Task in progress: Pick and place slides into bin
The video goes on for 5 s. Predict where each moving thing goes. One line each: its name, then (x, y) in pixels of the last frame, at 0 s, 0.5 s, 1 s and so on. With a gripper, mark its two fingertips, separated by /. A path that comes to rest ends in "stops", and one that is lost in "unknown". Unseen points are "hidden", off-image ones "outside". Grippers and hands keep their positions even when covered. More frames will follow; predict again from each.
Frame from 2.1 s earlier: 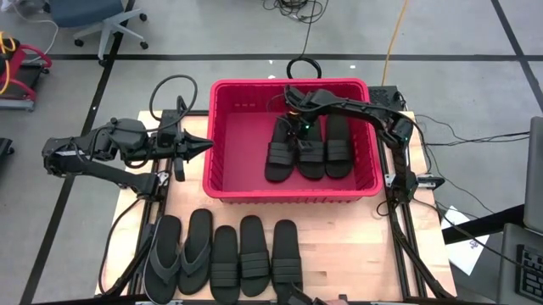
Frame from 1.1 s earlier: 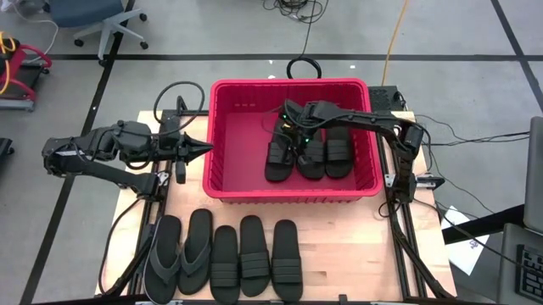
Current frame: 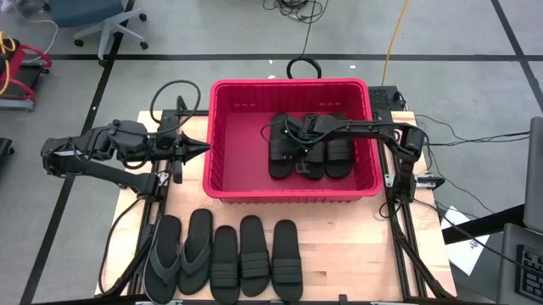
black slide sandal: (287, 260) (287, 260) (287, 260) (287, 260) (287, 260) (287, 260) (287, 260) (287, 260) (287, 260) (288, 268) (267, 218)
robot's left gripper: (210, 145)/(210, 146) (210, 155)/(210, 156) (211, 168)/(210, 170) (248, 199)/(248, 199) (290, 240)/(290, 240) (283, 253)/(282, 257) (288, 250)/(285, 266) (286, 258)/(285, 273) (286, 266)/(285, 271) (283, 281)/(283, 281) (260, 228)/(260, 228)
robot's right gripper: (286, 161)/(286, 161) (278, 139)/(278, 139) (314, 148)/(314, 148) (336, 176)/(336, 176) (353, 193)/(353, 193) (351, 190)/(351, 190) (347, 186)/(347, 186) stops

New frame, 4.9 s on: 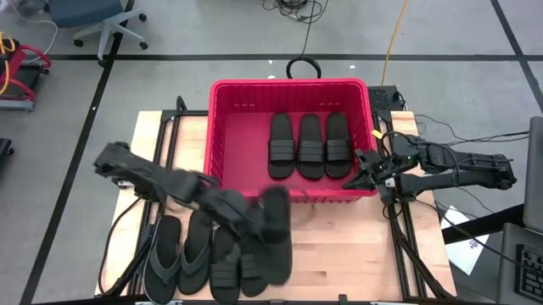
black slide sandal: (276, 236) (241, 161) (247, 130) (247, 135) (246, 140) (247, 144) stops
robot's left gripper: (266, 246)/(266, 246) (238, 166)/(238, 166) (247, 142)/(247, 142) (256, 150)/(256, 150) (244, 147)/(244, 147) (249, 148)/(249, 149) (247, 146)/(247, 148) (248, 135)/(248, 145) (263, 108)/(262, 113) (238, 143)/(238, 143) (238, 219)/(238, 219)
robot's right gripper: (343, 188)/(343, 188) (341, 182)/(341, 182) (337, 158)/(337, 158) (337, 152)/(337, 152) (337, 150)/(337, 150) (337, 146)/(337, 146) (337, 147)/(337, 147) (337, 147)/(337, 147) (337, 148)/(337, 148) (337, 153)/(337, 153) (325, 160)/(325, 160)

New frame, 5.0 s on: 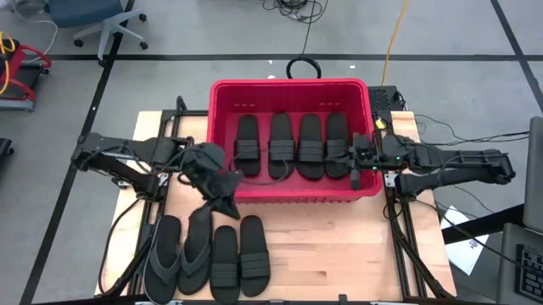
black slide sandal: (254, 256) (254, 256) (254, 256) (254, 256) (254, 256) (254, 256) (254, 256) (254, 256) (254, 256) (261, 246) (273, 229)
robot's left gripper: (238, 219)/(238, 219) (220, 205)/(220, 205) (225, 190)/(224, 192) (230, 177)/(229, 178) (223, 205)/(223, 206) (239, 250)/(239, 251) (252, 257)/(251, 265) (247, 254)/(246, 268) (247, 264)/(246, 265) (248, 265)/(248, 265) (262, 215)/(262, 215)
robot's right gripper: (325, 160)/(325, 160) (306, 167)/(306, 167) (291, 189)/(291, 188) (280, 229)/(277, 219) (266, 229)/(262, 219) (300, 201)/(300, 200) (324, 205)/(324, 205) (325, 209)/(325, 209) (318, 214)/(318, 214) stops

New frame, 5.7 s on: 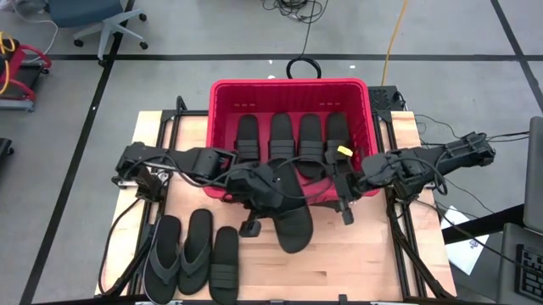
black slide sandal: (288, 205) (292, 200) (295, 194) (305, 188) (319, 168) (330, 141) (335, 133) (336, 137) stops
robot's left gripper: (280, 216)/(280, 216) (291, 205)/(291, 205) (290, 201)/(290, 201) (294, 204)/(291, 211) (287, 195)/(285, 212) (268, 179)/(266, 196) (258, 131)/(260, 148) (257, 120)/(260, 136) stops
robot's right gripper: (309, 204)/(305, 186) (312, 212)/(305, 197) (304, 214)/(301, 208) (310, 209)/(310, 209) (327, 168)/(327, 168) (336, 141)/(336, 141) (334, 146)/(334, 146) (335, 148)/(335, 148) (342, 145)/(342, 144) (342, 146)/(342, 142) (342, 146)/(343, 139)

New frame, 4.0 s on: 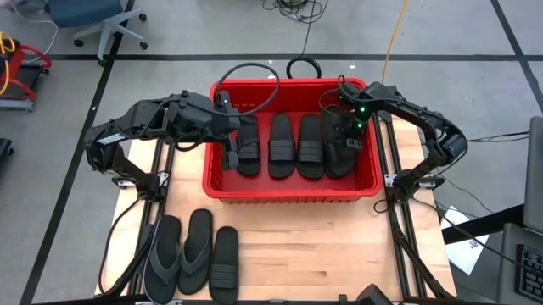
robot's left gripper: (255, 122)/(258, 138) (255, 122)/(258, 138) (255, 123)/(258, 139) (254, 125)/(256, 141) (253, 126)/(255, 142) (251, 129)/(253, 144) (250, 130)/(252, 146) (250, 131)/(251, 146) (249, 135)/(250, 151) stops
robot's right gripper: (342, 145)/(342, 144) (342, 146)/(342, 142) (342, 146)/(343, 139) (337, 139)/(337, 130) (333, 140)/(332, 130) (333, 143)/(332, 135) (339, 143)/(339, 143) (342, 144)/(342, 143) (339, 139)/(340, 137) (333, 139)/(334, 134) (311, 141)/(311, 141)

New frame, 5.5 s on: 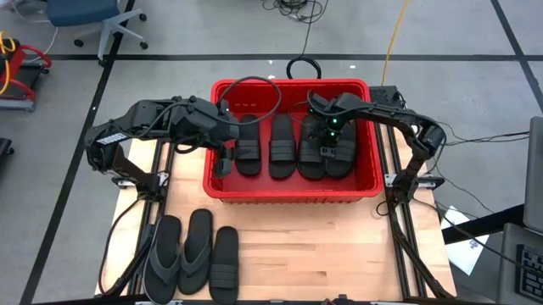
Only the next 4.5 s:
robot's left gripper: (250, 134)/(251, 149) (250, 133)/(251, 148) (243, 160)/(241, 170) (231, 195)/(231, 195) (223, 235)/(222, 237) (217, 241)/(216, 247) (224, 270)/(223, 275) (224, 254)/(223, 267) (223, 260)/(218, 277) (225, 273)/(221, 289)
robot's right gripper: (321, 151)/(321, 151) (323, 146)/(323, 146) (315, 135)/(315, 135) (334, 175)/(334, 175) (343, 210)/(343, 210) (342, 206)/(342, 206) (337, 200)/(337, 200) stops

